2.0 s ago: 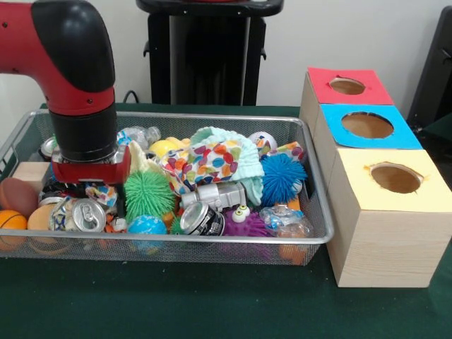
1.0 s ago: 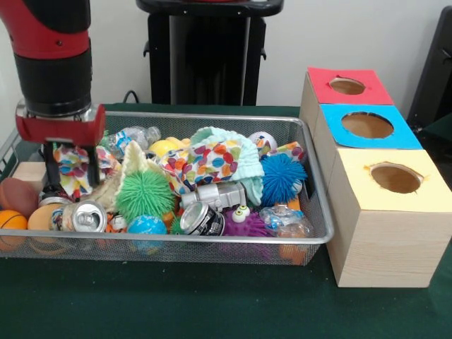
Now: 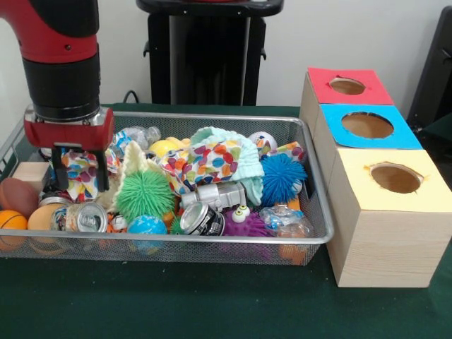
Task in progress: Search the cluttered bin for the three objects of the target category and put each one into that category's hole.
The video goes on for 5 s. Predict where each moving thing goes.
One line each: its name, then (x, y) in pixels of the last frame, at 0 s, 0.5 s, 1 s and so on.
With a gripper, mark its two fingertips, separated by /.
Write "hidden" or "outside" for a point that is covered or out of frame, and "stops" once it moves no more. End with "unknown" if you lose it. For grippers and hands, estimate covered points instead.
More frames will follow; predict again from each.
robot gripper: (63, 188)/(104, 190) (69, 185)/(111, 187) (73, 186)/(115, 188) (79, 169)/(121, 170) (78, 119)/(119, 121) (83, 70)/(121, 73) (116, 75)/(152, 77) (134, 94)/(169, 95) (136, 104)/(170, 105) (127, 105)/(159, 106) (123, 107)/(156, 107)

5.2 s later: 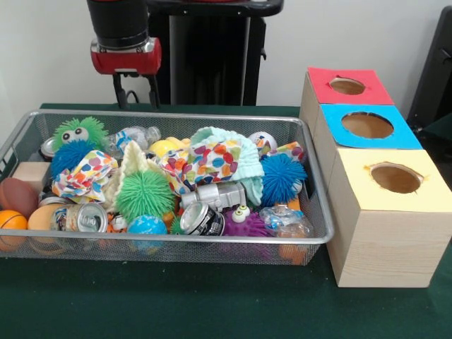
robot gripper: (124, 108)/(156, 108) (136, 122)/(167, 121) (141, 125)/(172, 124) (131, 126)/(163, 125) (121, 126)/(153, 125) (122, 127)/(153, 126) (121, 127)/(152, 126) (111, 124)/(143, 122) (100, 121)/(133, 120) (101, 127)/(136, 126) (111, 136)/(145, 136)

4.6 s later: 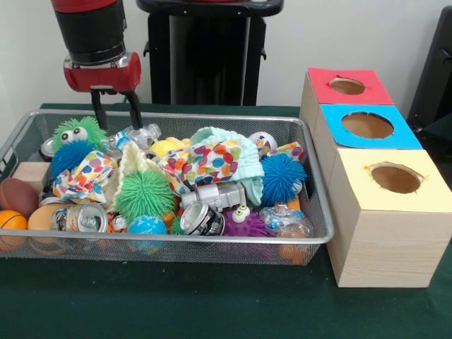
robot gripper: (103, 129)/(138, 129) (113, 137)/(147, 138) (115, 139)/(148, 141) (99, 127)/(132, 132) (85, 115)/(115, 122) (82, 115)/(109, 125) (84, 124)/(106, 135) (97, 126)/(118, 138) (108, 118)/(127, 131) (108, 116)/(126, 129) (112, 120)/(128, 133)

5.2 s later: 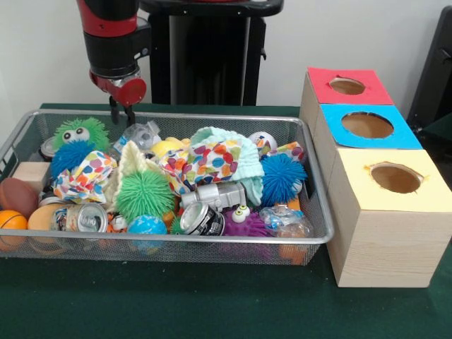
robot gripper: (115, 123)/(132, 135) (114, 124)/(131, 137) (118, 125)/(136, 136) (129, 114)/(149, 126) (125, 108)/(144, 120) (122, 104)/(142, 115) (121, 104)/(142, 116) (128, 114)/(147, 127) (131, 126)/(145, 141) (125, 133)/(135, 150) (120, 140)/(129, 157)

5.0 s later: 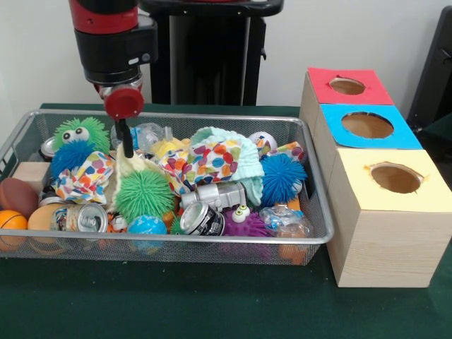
robot gripper: (120, 140)/(129, 157) (118, 129)/(127, 146) (114, 103)/(124, 119) (105, 82)/(113, 98) (96, 83)/(101, 98) (100, 94)/(102, 109) (121, 103)/(125, 118) (133, 104)/(138, 119) (137, 108)/(142, 123) (139, 116)/(144, 130) (140, 120)/(145, 135)

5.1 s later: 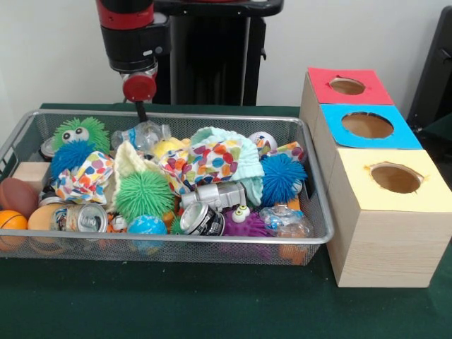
robot gripper: (141, 121)/(145, 136) (141, 121)/(146, 136) (151, 107)/(157, 121) (158, 88)/(166, 103) (149, 77)/(157, 91) (131, 79)/(138, 94) (113, 87)/(118, 102) (106, 100)/(111, 116) (109, 120)/(112, 137) (124, 126)/(130, 142) (136, 128)/(143, 143)

